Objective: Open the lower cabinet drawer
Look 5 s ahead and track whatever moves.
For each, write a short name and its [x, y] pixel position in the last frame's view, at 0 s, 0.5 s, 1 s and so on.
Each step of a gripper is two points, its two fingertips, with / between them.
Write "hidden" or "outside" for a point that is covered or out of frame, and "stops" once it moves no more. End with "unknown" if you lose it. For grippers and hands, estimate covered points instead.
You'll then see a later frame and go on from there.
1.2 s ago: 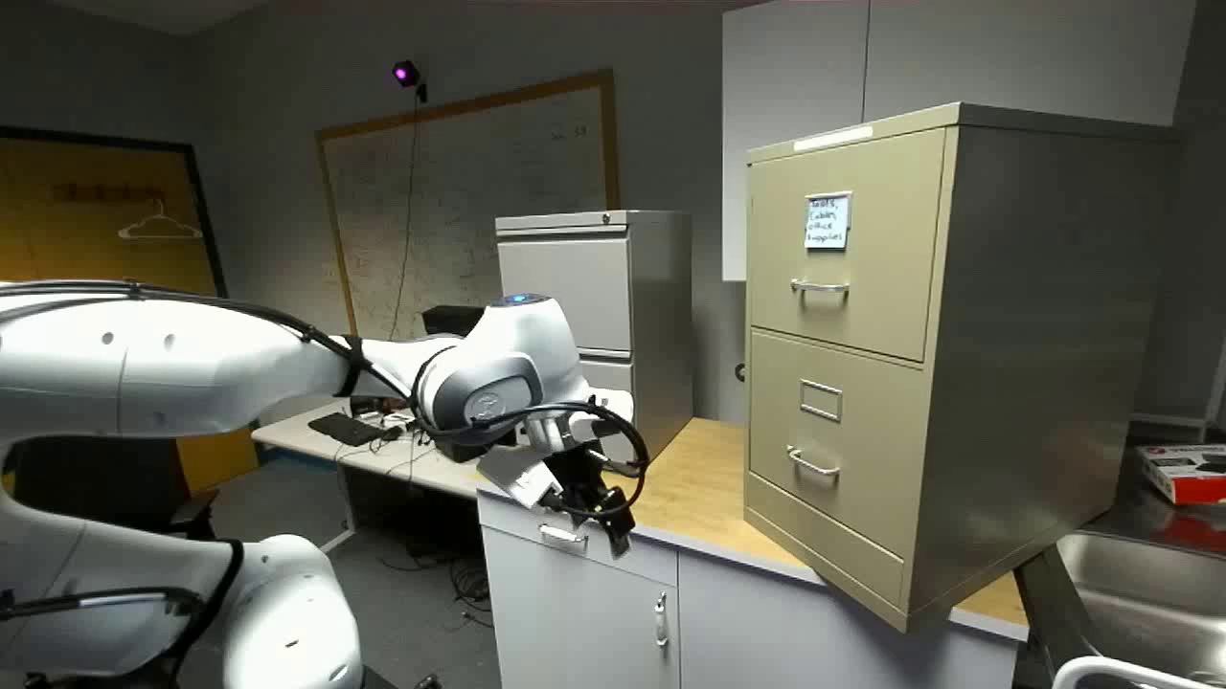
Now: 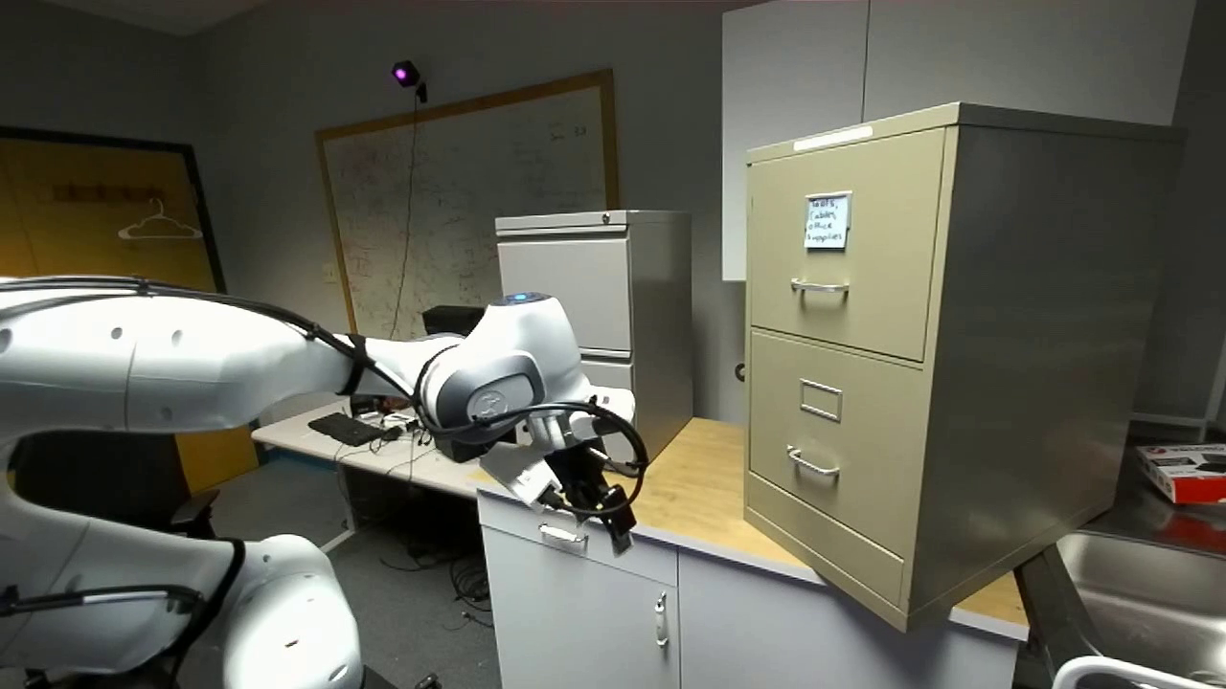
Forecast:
gripper: [623, 548]/[586, 520] [643, 527]/[612, 497] [675, 492]/[647, 461] [709, 446]/[684, 414] [754, 437]/[735, 400] [788, 433]/[778, 393] [761, 469]/[761, 430] [765, 490]/[775, 452] [785, 500]/[803, 463] [791, 496]/[815, 462] [789, 491]/[818, 460]

